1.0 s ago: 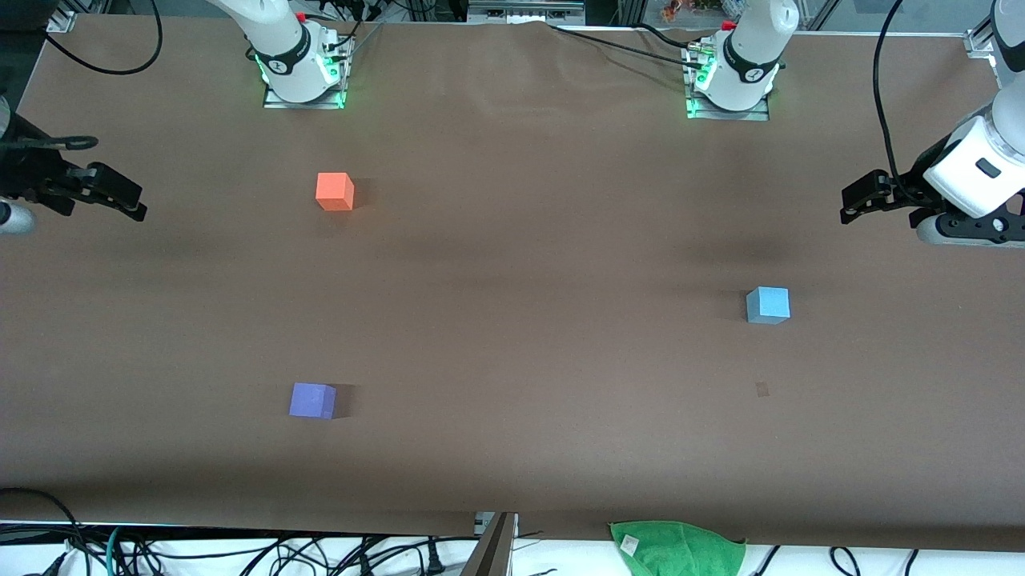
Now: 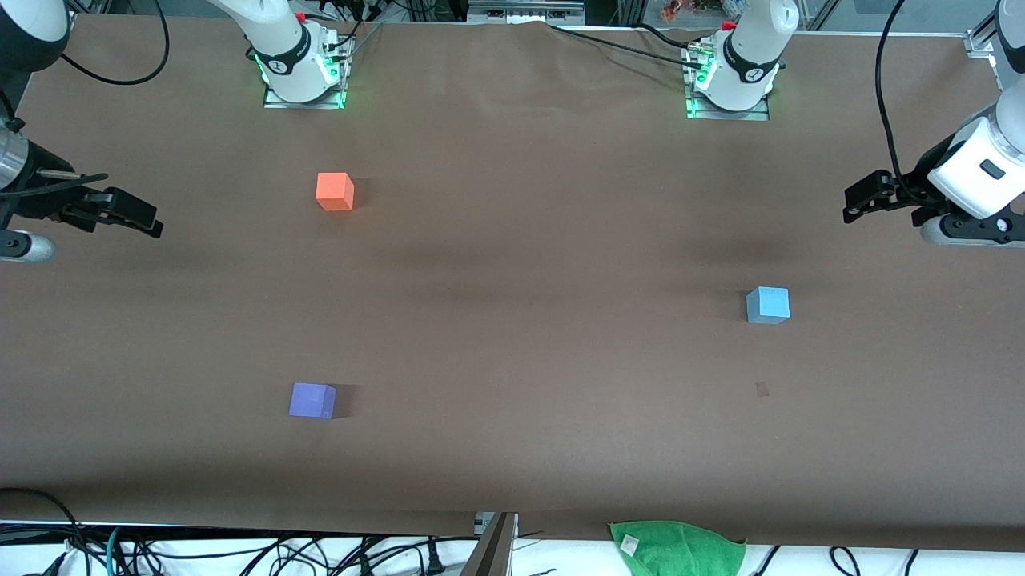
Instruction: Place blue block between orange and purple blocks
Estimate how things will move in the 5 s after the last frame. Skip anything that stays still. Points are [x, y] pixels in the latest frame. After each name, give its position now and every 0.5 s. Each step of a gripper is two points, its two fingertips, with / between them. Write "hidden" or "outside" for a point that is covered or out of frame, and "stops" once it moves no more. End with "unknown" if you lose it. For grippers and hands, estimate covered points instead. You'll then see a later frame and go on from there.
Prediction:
robot's left gripper: [847, 217]/[911, 219] [841, 197]/[903, 199] [816, 238]/[871, 239] [777, 291]/[824, 294] [753, 307]/[796, 309] [745, 307]/[774, 310] [756, 302]/[783, 307] [646, 273]/[674, 281] [537, 281]/[563, 283] [519, 288]/[554, 288] [532, 282]/[577, 279]
robot's right gripper: [98, 226]/[157, 231] [96, 226]/[155, 232] [96, 224]/[154, 230] [96, 227]/[154, 232] [93, 229]/[151, 235] [92, 229]/[150, 235] [91, 229]/[150, 235] [91, 229]/[149, 235] [88, 232]/[146, 239] [98, 240]/[156, 246] [131, 250]/[187, 254]

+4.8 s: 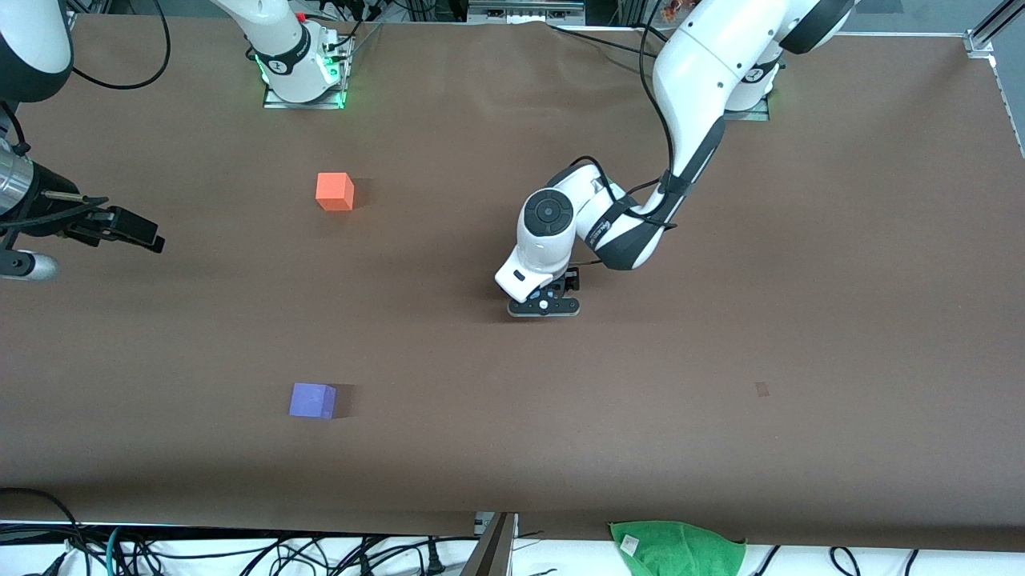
light blue block: hidden hidden [536, 285] [536, 285] [536, 285] [536, 285] hidden hidden [378, 326] [339, 304] [327, 298]
robot's left gripper: [518, 290]/[560, 289] [576, 277]/[627, 269] [728, 269]/[787, 254] [820, 243]/[885, 238] [847, 219]/[911, 219] [841, 210]/[905, 210] stops
robot's right gripper: [102, 241]/[159, 246] [164, 261]/[218, 264] [276, 259]/[330, 255] [431, 271]/[480, 272] [511, 278]/[555, 277] [508, 282]/[551, 281] [512, 293]/[552, 292] [517, 302]/[543, 302] [396, 334]/[424, 334] [313, 319]/[338, 317] [313, 310]/[343, 309]

